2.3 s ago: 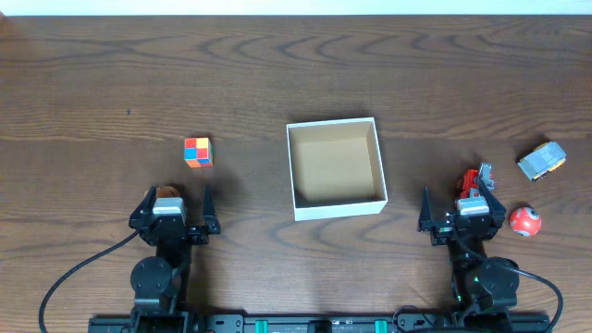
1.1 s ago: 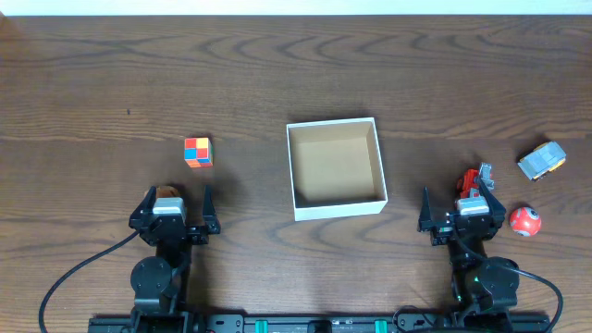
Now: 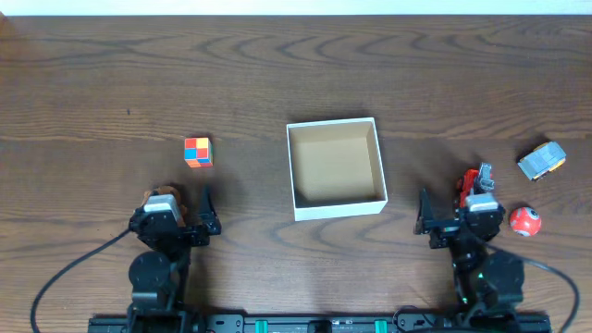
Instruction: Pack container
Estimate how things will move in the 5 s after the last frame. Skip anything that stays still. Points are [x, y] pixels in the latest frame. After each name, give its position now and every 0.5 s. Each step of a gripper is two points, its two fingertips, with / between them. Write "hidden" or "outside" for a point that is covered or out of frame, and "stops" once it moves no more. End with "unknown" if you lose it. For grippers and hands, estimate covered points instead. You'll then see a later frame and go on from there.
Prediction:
red toy fire truck: [475, 191] [475, 191] [475, 191] [475, 191] [475, 191] [475, 191] [472, 191] [471, 190] [471, 187] [471, 178] [472, 168]
robot's left gripper: [157, 192]/[205, 188] [146, 181]/[198, 174] [156, 178]/[206, 172] stops
robot's right gripper: [424, 190]/[475, 185] [481, 169]/[535, 182] [482, 159]/[529, 178] [483, 168]/[527, 184] [456, 180]/[498, 191] [453, 192]/[489, 201] [458, 192]/[484, 199] [461, 192]/[482, 198] [462, 189]/[483, 195] [462, 187]/[483, 193] [467, 168]/[487, 173]

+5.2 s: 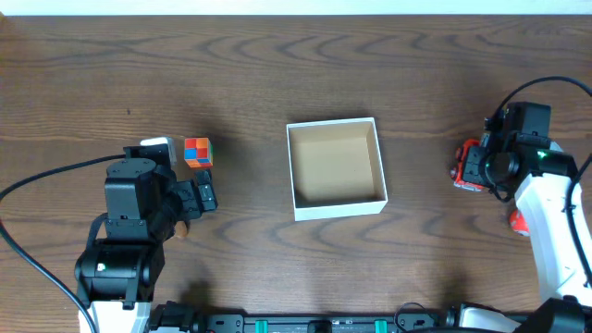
red toy fire truck: [472, 164] [428, 140] [361, 128] [352, 148] [351, 156] stops
robot's right gripper: [466, 166]/[486, 171] [427, 138]/[447, 138] [354, 137]/[374, 133] [346, 156]/[364, 154] [344, 164]/[361, 162] [333, 159]/[373, 155] [419, 99]/[469, 118] [556, 127]/[583, 171] [533, 142]/[559, 179] [527, 151]/[549, 179] [531, 159]/[543, 173]

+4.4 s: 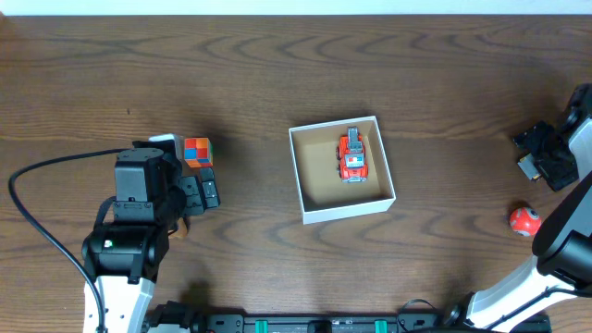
red toy fire truck: [352, 155] [352, 155] [352, 155] [352, 155] hidden hidden hidden hidden [365, 151] stops
grey-blue and yellow toy truck: [542, 161] [542, 163] [529, 154] [412, 104] [334, 139] hidden hidden hidden [334, 155] stops
robot's right gripper: [526, 149]/[550, 181] [531, 158]/[543, 173] [520, 151]/[534, 165] [416, 106]/[438, 110] [324, 160]/[345, 155] [323, 171]/[343, 168] [330, 163]/[348, 162] [326, 163]/[352, 160] [379, 96]/[418, 101] [503, 133]/[544, 169] [508, 187]/[536, 227]

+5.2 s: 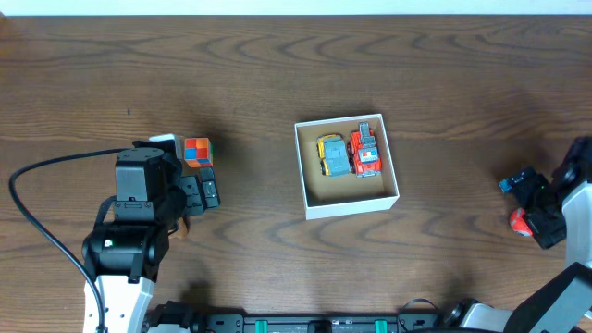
red patterned ball: [525, 221] [525, 221] [525, 221] [525, 221] [521, 219] [475, 152] [359, 127] hidden hidden hidden hidden
robot's right gripper: [509, 193]/[535, 233] [518, 198]/[542, 238] [515, 203]/[539, 241] [521, 211]/[533, 231] [519, 213]/[527, 226] [474, 150]/[486, 158] [348, 129]/[363, 126] [312, 142]/[324, 137] [304, 148]/[320, 142] [298, 142]/[321, 132] [299, 133]/[323, 123]

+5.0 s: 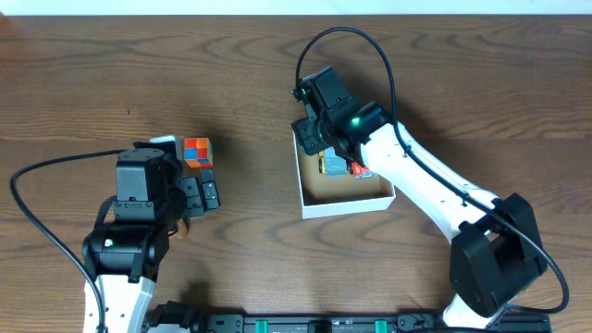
robot's left gripper: [163, 182]/[211, 176] [163, 182]/[211, 176] [163, 182]/[211, 176] [163, 182]/[211, 176] [163, 182]/[211, 176] [163, 181]/[213, 178] [169, 132]/[216, 128] [178, 147]/[220, 144] [180, 153]/[221, 151] [188, 154]/[213, 153] [191, 154]/[211, 153]
robot's right gripper: [299, 133]/[323, 123] [299, 136]/[326, 124] [312, 134]/[312, 134] [310, 147]/[310, 147] [311, 142]/[311, 142] [362, 107]/[402, 108] [488, 114]/[531, 147] [497, 123]/[540, 154] [488, 129]/[532, 159] stops

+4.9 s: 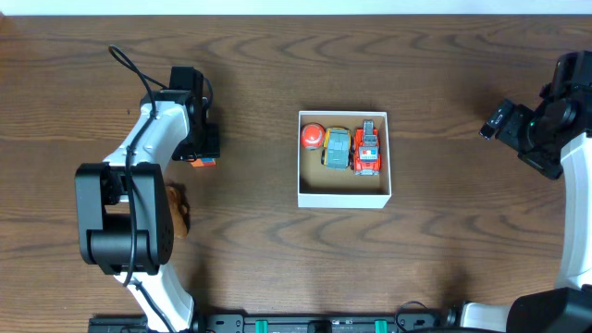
red toy fire truck: [366, 149] hidden hidden hidden [366, 149] hidden [371, 157] [373, 158] [383, 159] stops
grey-blue and yellow toy truck: [337, 148] [337, 148] [337, 148] [337, 148] [337, 148] [340, 154] hidden [343, 156] [353, 160] [353, 160] hidden
red patterned ball: [313, 136] [313, 136] [313, 136] [313, 136] [314, 136] [316, 141] [317, 142] [320, 143] [331, 151] stops
multicoloured puzzle cube: [202, 152] hidden hidden hidden hidden hidden [347, 191] [350, 192] [364, 197] stops
white open cardboard box: [344, 159] [344, 159] [344, 159] [344, 159] [344, 160] [346, 166] [346, 166] [349, 168] [363, 172] stops
robot's left gripper: [191, 154]/[211, 153] [222, 116]/[245, 120] [335, 145]/[349, 165] [358, 164]/[368, 184] [358, 168]/[368, 188] [355, 166]/[368, 192] [335, 152]/[349, 169] [306, 162]/[308, 164] [319, 173]/[321, 174] [318, 164]/[327, 170] [346, 193]/[347, 193]
robot's right gripper: [488, 130]/[532, 159] [488, 130]/[532, 159] [488, 130]/[532, 159] [488, 131]/[532, 160] [488, 131]/[531, 160] [488, 131]/[532, 160] [488, 131]/[532, 160] [471, 131]/[513, 153] [457, 133]/[500, 153] [455, 138]/[493, 154] [450, 151]/[454, 153]

